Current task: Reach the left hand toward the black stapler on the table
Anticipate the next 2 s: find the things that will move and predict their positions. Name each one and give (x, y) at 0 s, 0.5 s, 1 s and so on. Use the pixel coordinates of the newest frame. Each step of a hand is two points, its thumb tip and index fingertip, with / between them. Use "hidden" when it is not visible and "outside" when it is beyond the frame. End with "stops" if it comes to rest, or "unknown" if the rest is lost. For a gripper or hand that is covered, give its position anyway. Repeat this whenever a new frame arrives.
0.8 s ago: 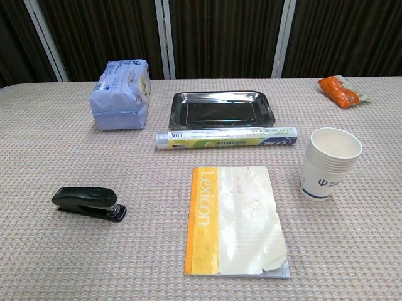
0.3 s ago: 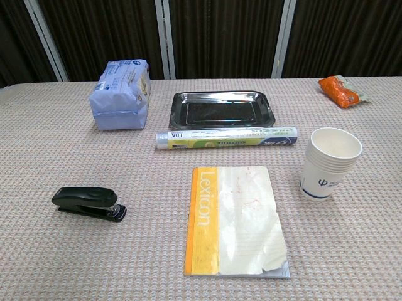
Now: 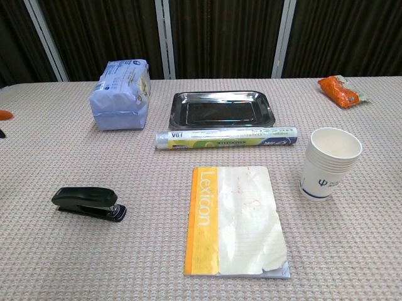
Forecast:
black stapler: (89, 203) (89, 203) (95, 198) (154, 182) (224, 186)
left robot hand: (0, 172)/(13, 115) (76, 217)/(103, 169) (102, 207)/(111, 180) (166, 190)/(170, 165) (237, 194)/(240, 170)

